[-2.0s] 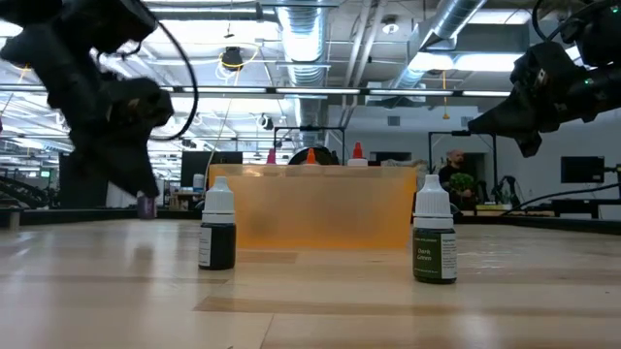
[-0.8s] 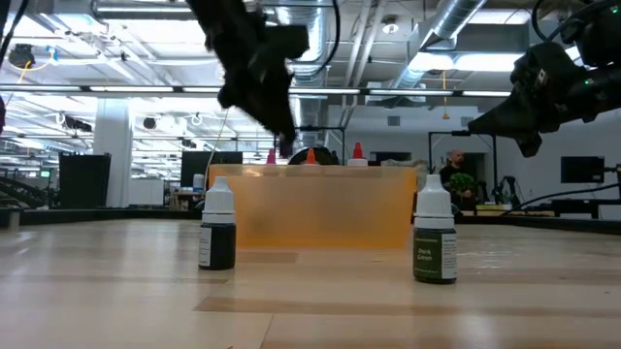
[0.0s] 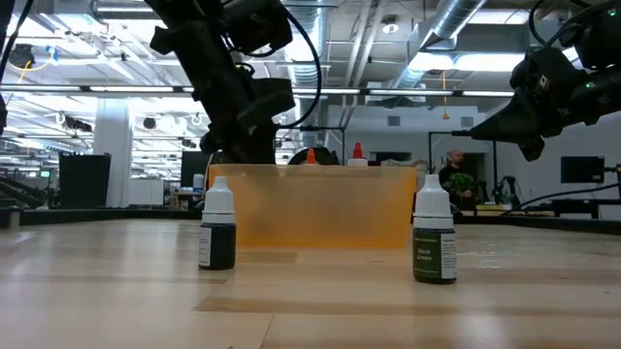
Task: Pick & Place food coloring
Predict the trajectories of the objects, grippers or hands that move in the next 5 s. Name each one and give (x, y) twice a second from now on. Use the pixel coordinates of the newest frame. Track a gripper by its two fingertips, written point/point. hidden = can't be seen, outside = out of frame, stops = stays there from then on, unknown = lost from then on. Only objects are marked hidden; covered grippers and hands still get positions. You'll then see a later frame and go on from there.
robot's left gripper: (275, 189)/(280, 189) (281, 187)/(285, 186) (278, 204)/(282, 204) (279, 206)/(283, 206) (278, 207)/(282, 207) (277, 207)/(285, 206) (278, 138)/(285, 134) (219, 69)/(236, 52) (214, 65)/(237, 43) (254, 132)/(290, 111) (223, 162)/(264, 145)
robot's right gripper: (470, 136)/(470, 136) (470, 136)/(470, 136) (470, 135)/(470, 135) (470, 137)/(470, 137) (470, 137)/(470, 137) (470, 137)/(470, 137) (471, 139)/(471, 139) (471, 139)/(471, 139) (479, 149)/(479, 149) (485, 147)/(485, 147) (491, 154)/(491, 154)

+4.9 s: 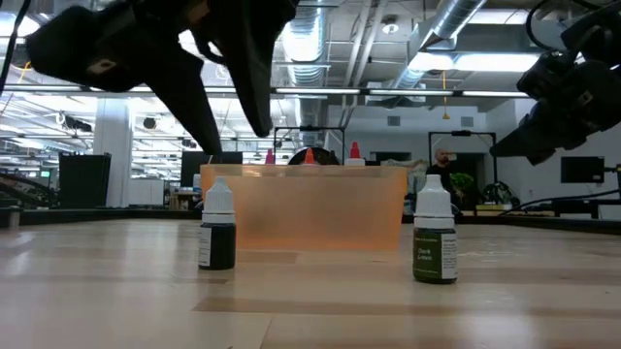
black food coloring bottle with white cap: (217, 225) (217, 225) (217, 225) (217, 225) (224, 225) (222, 225) (220, 223) (229, 209) (258, 173) (287, 137) (305, 115)
robot's left gripper: (230, 154)/(269, 137) (219, 178)/(258, 164) (206, 207)/(246, 196) (209, 216)/(248, 207) (209, 229)/(249, 220) (210, 229)/(249, 221) (219, 227)/(242, 222) (242, 210)/(261, 205) (275, 80)/(290, 76) (298, 80)/(309, 77) (301, 130)/(311, 129)

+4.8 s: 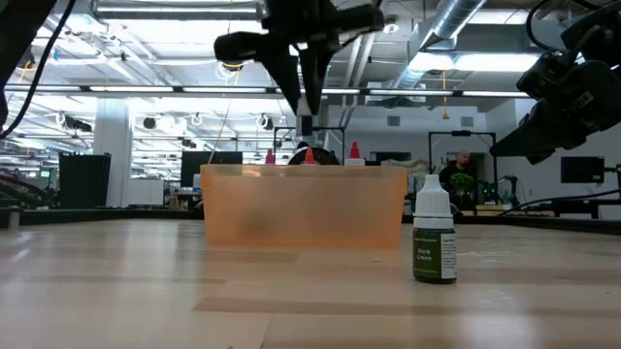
robot's left gripper: (302, 113)/(312, 112) (316, 161)/(327, 159) (291, 199)/(302, 199) (301, 219)/(312, 219) (299, 223)/(315, 223) (304, 205)/(330, 204) (297, 123)/(321, 123) (273, 92)/(294, 93) (279, 90)/(298, 93) (255, 110)/(269, 119) (198, 126)/(211, 123)
robot's right gripper: (491, 154)/(491, 154) (491, 154)/(491, 154) (491, 155)/(491, 155) (492, 155)/(492, 155) (492, 156)/(492, 156) (492, 156)/(492, 156) (492, 156)/(492, 156) (492, 156)/(492, 156) (487, 148)/(487, 148) (487, 145)/(487, 145) (475, 114)/(475, 114)

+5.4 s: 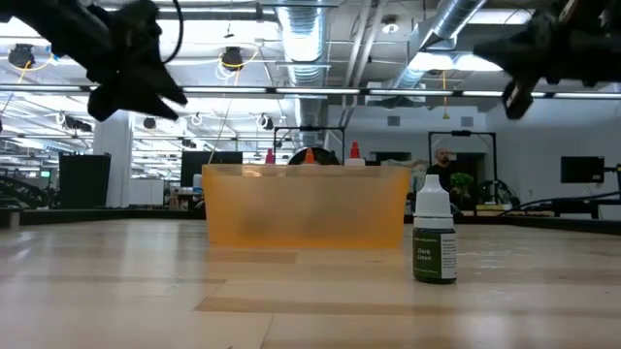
robot's left gripper: (180, 120)/(188, 107) (174, 88)/(176, 69) (166, 95)/(166, 79) (163, 99)/(163, 83) (162, 100)/(160, 84) (160, 101)/(157, 85) (158, 100)/(155, 83) (155, 104)/(152, 88) stops
robot's right gripper: (471, 55)/(471, 55) (454, 8)/(454, 8) (414, 37)/(414, 37) (401, 62)/(401, 62) (401, 77)/(396, 92) (470, 112)/(434, 136) (434, 170)/(400, 184) (459, 170)/(418, 185) (455, 196)/(414, 206) (455, 216)/(416, 223) (449, 210)/(405, 219)

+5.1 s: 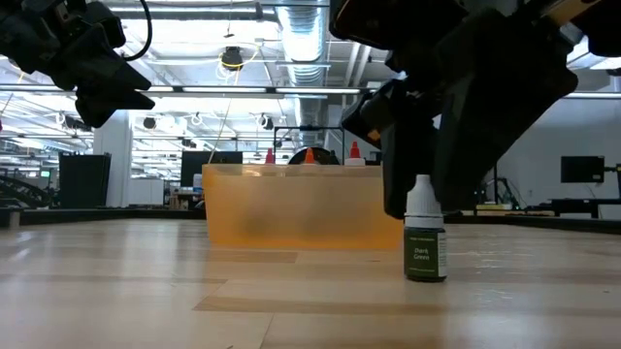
dark green food coloring bottle: (424, 230) (423, 230) (419, 228) (407, 224) (340, 136) (348, 118) (344, 146) (340, 173) hidden hidden hidden
robot's left gripper: (154, 104)/(150, 87) (154, 104)/(150, 87) (154, 104)/(150, 87) (154, 104)/(150, 87) (154, 104)/(150, 87) (154, 104)/(150, 87) (154, 109)/(150, 94) (153, 110)/(150, 95) (155, 105)/(150, 90) (156, 53)/(140, 33) (136, 23)/(114, 1)
robot's right gripper: (440, 205)/(398, 214) (433, 209)/(399, 215) (428, 210)/(403, 215) (409, 207)/(398, 209) (344, 123)/(337, 129) (349, 107)/(344, 111) (333, 105)/(331, 107) (338, 157)/(337, 158) (346, 192)/(346, 192) (333, 186)/(333, 186) (331, 188)/(332, 188)

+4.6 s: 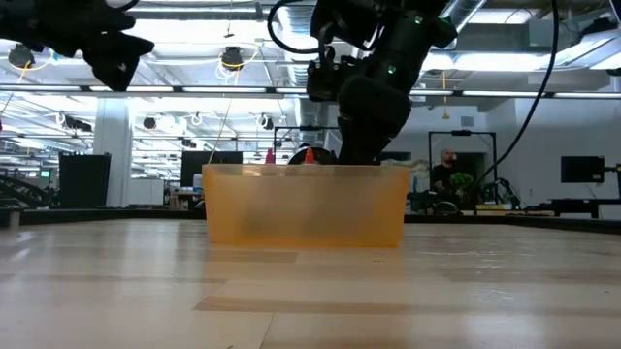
robot's left gripper: (154, 44)/(137, 24) (134, 35)/(111, 13) (126, 51)/(99, 29) (124, 56)/(98, 34) (125, 58)/(99, 36) (126, 61)/(100, 39) (126, 61)/(100, 39) (126, 61)/(100, 39) (125, 61)/(99, 38) (123, 66)/(97, 41) (123, 46)/(96, 22)
robot's right gripper: (333, 189)/(334, 189) (331, 188)/(332, 188) (326, 186)/(327, 186) (330, 187)/(331, 187) (332, 208)/(333, 207) (335, 210)/(337, 210) (336, 210)/(338, 211) (348, 177)/(350, 181) (351, 147)/(349, 150) (357, 105)/(357, 111) (432, 101)/(430, 109)

